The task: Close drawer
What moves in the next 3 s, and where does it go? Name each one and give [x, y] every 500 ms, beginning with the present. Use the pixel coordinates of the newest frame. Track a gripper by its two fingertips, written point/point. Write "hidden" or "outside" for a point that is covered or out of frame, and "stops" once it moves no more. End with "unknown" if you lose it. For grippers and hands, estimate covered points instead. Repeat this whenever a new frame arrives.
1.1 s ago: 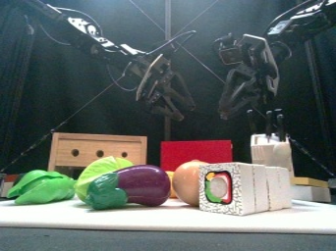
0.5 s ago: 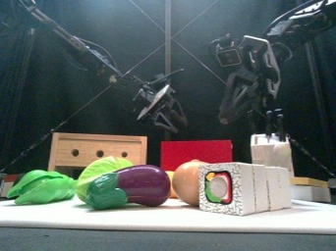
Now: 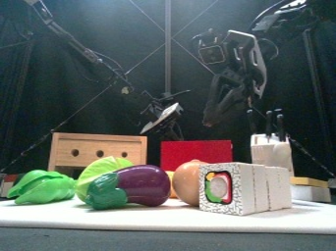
left gripper: [174, 151]/[185, 145] [173, 157]/[183, 152] stops
right gripper: [208, 126]/[205, 123] [206, 149]/[203, 147] [205, 153]/[202, 151] [204, 150]/[201, 149] [201, 153]/[199, 152] [200, 154]/[197, 152] [197, 153]/[194, 151]

